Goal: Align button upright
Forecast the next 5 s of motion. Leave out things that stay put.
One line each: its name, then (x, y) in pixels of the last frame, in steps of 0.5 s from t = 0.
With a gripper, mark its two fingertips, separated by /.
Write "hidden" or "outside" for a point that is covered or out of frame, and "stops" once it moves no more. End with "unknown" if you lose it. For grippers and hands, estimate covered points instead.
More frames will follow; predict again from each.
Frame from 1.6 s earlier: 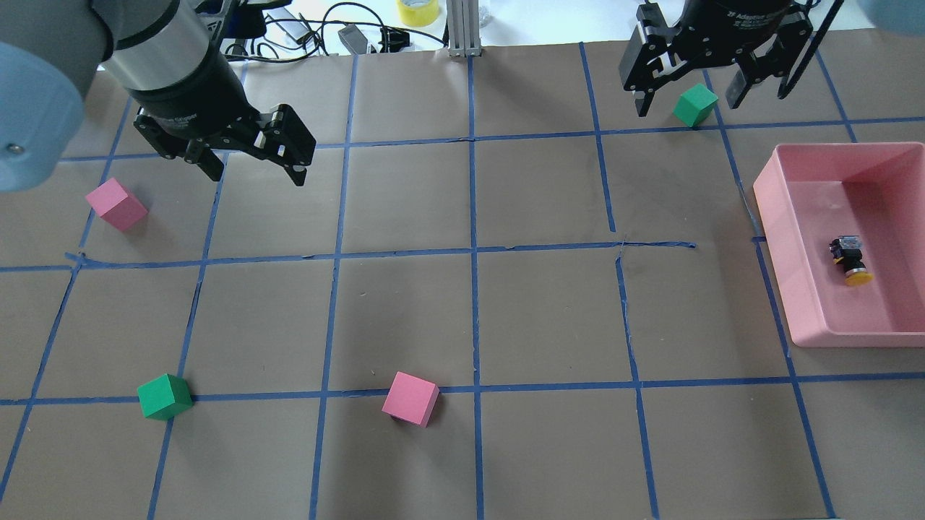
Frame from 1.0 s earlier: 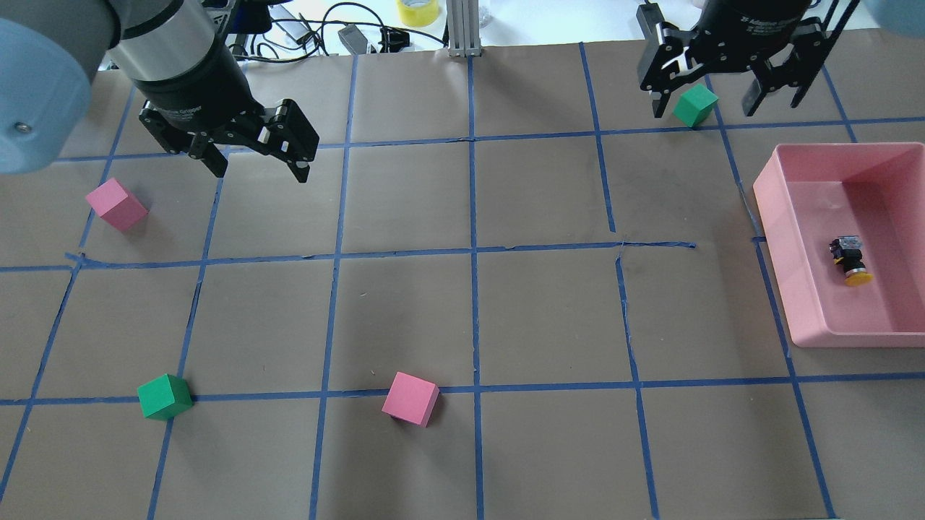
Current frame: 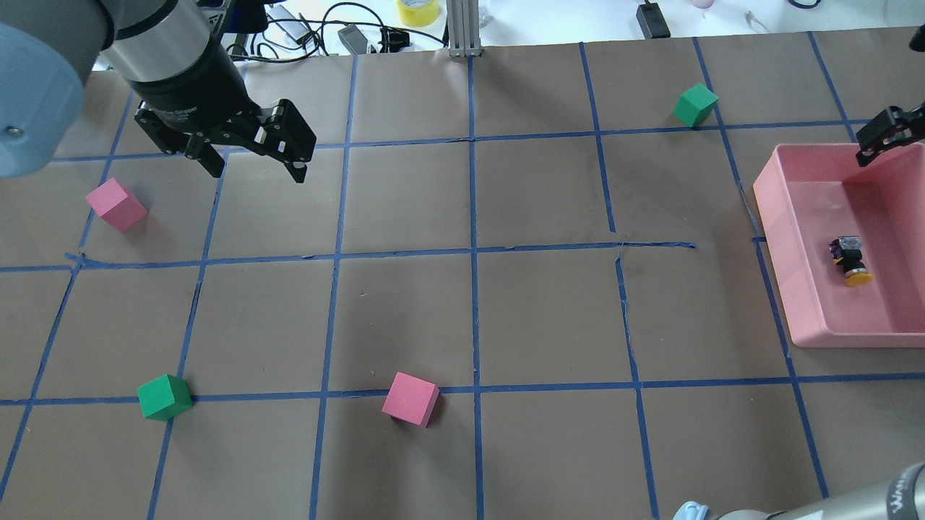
robot's right gripper: (864, 159)/outside (841, 205)/(898, 206) (838, 221)/(896, 224) (832, 227)/(888, 231) (829, 231)/(884, 235) (823, 238)/(878, 243) (822, 239)/(877, 244) (818, 247)/(870, 251) (821, 251)/(860, 254) (834, 252)/(857, 252) (842, 241)/(866, 241)

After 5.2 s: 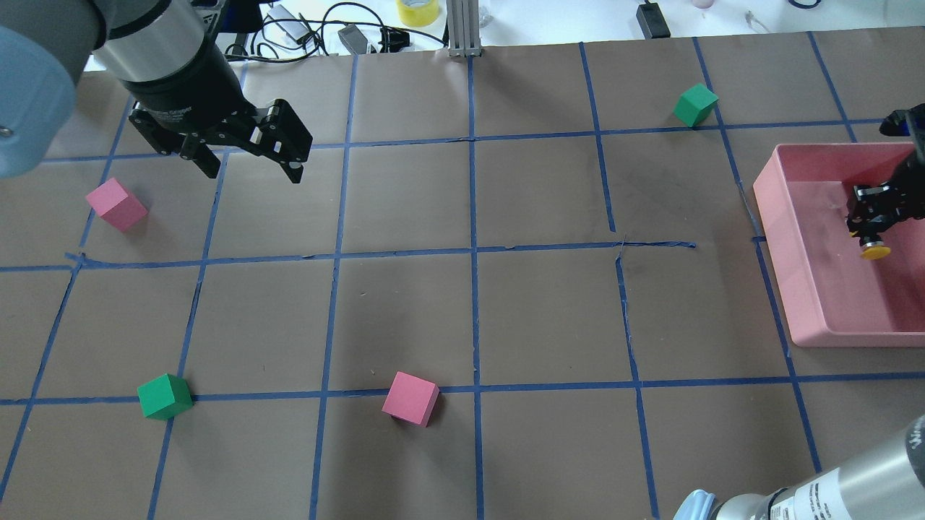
black push button with yellow cap: (870, 235) (886, 203) (791, 169) (630, 175) (518, 206) (488, 227) (465, 244) (465, 251) stops
robot's left gripper: (220, 173)/(296, 177) (220, 174)/(297, 178) (220, 174)/(296, 178) (221, 174)/(297, 178) (221, 174)/(297, 178) (220, 174)/(296, 178) (220, 174)/(296, 178) (222, 172)/(297, 177) (225, 167)/(299, 174) (226, 160)/(300, 169) (221, 151)/(296, 160)
robot's right gripper: (854, 227)/(878, 228) (872, 191)/(899, 191) (775, 157)/(802, 156) (608, 162)/(633, 163) (505, 194)/(528, 196) (461, 225)/(483, 225) (455, 236)/(477, 236) (454, 243)/(476, 243) (453, 248)/(480, 249) (441, 231)/(492, 228) (509, 198)/(571, 191)

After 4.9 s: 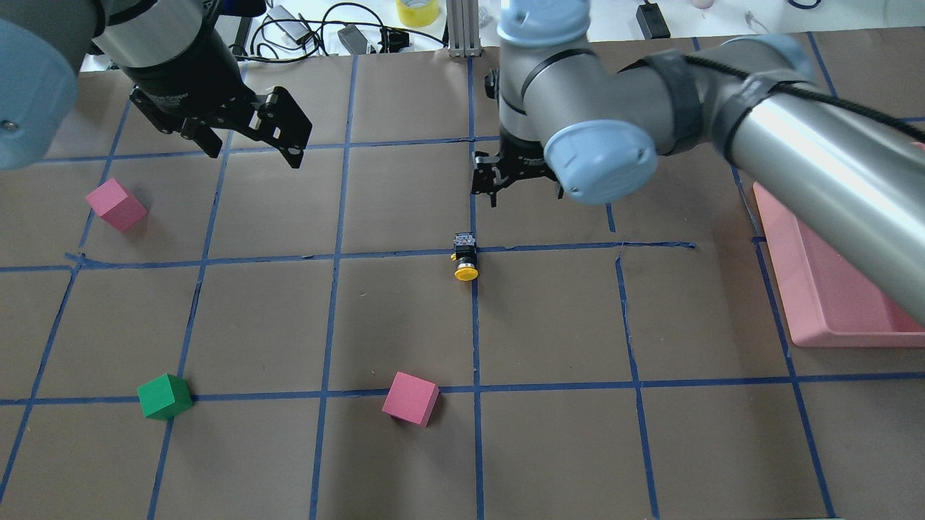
robot's left gripper: (222, 152)/(297, 161) (218, 142)/(296, 152) (229, 180)/(303, 189) (261, 208)/(329, 213) (312, 201)/(376, 202) (355, 210)/(415, 207) (402, 237)/(458, 230) (429, 257)/(479, 249) (448, 273)/(495, 268) (450, 271)/(493, 270) (450, 270)/(487, 269)
robot's right gripper: (496, 202)/(556, 195) (604, 182)/(677, 175) (642, 164)/(718, 155) (641, 161)/(717, 152) (640, 161)/(716, 151) (640, 161)/(715, 152) (639, 163)/(714, 153) (634, 165)/(708, 157) stops

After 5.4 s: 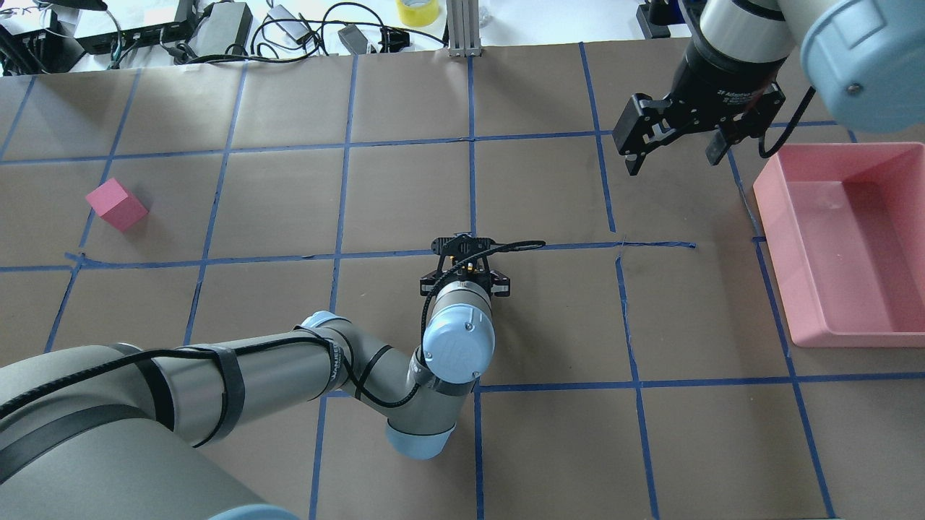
black push button with yellow cap: hidden hidden hidden (448, 213) (470, 215) (478, 231) stops
robot's left gripper: (455, 269)/(477, 269) (430, 238)/(453, 237) (415, 220)/(439, 214) (451, 230)/(471, 214) (472, 225)/(485, 205) (479, 239)/(491, 220) (478, 246)/(490, 227) (455, 243)/(483, 202) (411, 205)/(454, 162) (316, 194)/(386, 172) (224, 172)/(305, 179)

